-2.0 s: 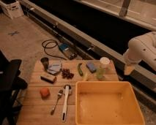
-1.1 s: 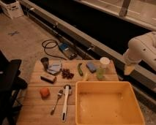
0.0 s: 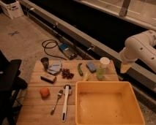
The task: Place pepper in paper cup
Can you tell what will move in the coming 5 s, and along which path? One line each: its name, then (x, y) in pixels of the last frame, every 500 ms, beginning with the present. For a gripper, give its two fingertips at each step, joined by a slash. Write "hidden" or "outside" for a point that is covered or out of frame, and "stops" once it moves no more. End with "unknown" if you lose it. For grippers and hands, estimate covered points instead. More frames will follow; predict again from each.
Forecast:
robot's right gripper: (121, 72)/(118, 55) (107, 70)/(104, 54) (94, 72)/(90, 56) (94, 72)/(91, 56) (88, 73)/(86, 58) (81, 76)/(80, 62) (79, 76)/(78, 62) (79, 76)/(78, 62) (78, 75)/(78, 61) (78, 73)/(79, 61) (78, 74)/(78, 62)

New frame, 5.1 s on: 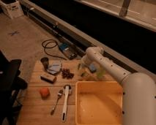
green pepper: (80, 70) (80, 71) (79, 70) (77, 69) (76, 68) (75, 66) (75, 62) (83, 55) (98, 52) (107, 52) (108, 52)
robot's right gripper: (77, 75)/(78, 63) (77, 77)/(77, 65) (78, 76)/(80, 66) (79, 74)/(79, 70) (79, 72)/(79, 71) (79, 72)/(79, 71) (80, 65)/(80, 64) (87, 57)/(87, 56) (105, 55)/(105, 54) (112, 55)/(112, 54) (112, 55)/(112, 54)

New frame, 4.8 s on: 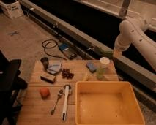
green pepper: (107, 52) (111, 52) (114, 56) (110, 59) (110, 60) (110, 62) (109, 62) (109, 61) (110, 61) (110, 62) (108, 62)
robot's right gripper: (112, 55)/(113, 54) (117, 55)/(117, 54) (119, 58)/(119, 57) (116, 61)/(116, 60) (116, 63)/(116, 62) (114, 64)/(114, 63) (114, 64)/(114, 63) (114, 63)/(114, 62) (115, 62)/(115, 62) (115, 63)/(114, 62) (114, 66)/(113, 61)

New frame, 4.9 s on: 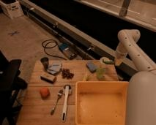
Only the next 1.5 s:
green pepper: (109, 62) (107, 62) (104, 61) (103, 61)
robot's right gripper: (114, 66)/(114, 61) (114, 68)/(113, 57) (114, 67)/(112, 55) (115, 65)/(114, 53)

